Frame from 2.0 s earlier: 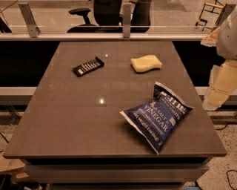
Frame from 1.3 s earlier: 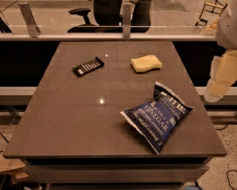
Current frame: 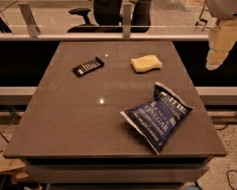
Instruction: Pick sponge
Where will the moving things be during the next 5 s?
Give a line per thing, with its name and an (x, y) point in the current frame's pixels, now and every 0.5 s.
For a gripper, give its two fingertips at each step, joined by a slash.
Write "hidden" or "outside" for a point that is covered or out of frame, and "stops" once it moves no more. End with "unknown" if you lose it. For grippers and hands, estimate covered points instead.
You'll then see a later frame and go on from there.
robot gripper: (211, 68)/(186, 3) (199, 60)/(176, 2) (190, 60)/(169, 6) (184, 61)/(164, 10) (178, 61)/(158, 14) (172, 62)/(152, 19) (169, 60)/(150, 19) (166, 61)/(148, 23) (163, 62)/(147, 27) (160, 66)/(145, 32) (157, 69)/(142, 38)

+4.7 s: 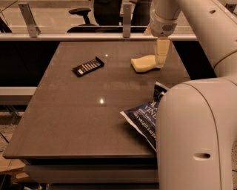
yellow sponge: (146, 63) (146, 63) (146, 63) (146, 64) (146, 64) (148, 62) (150, 57) (152, 50) (153, 42) (154, 33) (156, 26)
robot gripper: (160, 67)/(144, 33) (156, 71)/(141, 40) (150, 73)/(137, 48) (147, 72)/(140, 56) (146, 71)/(141, 59) (147, 70)/(142, 58) (150, 65)/(145, 53) (151, 57)/(146, 46) (152, 49)/(147, 37) (154, 42)/(148, 29) (156, 36)/(150, 23)

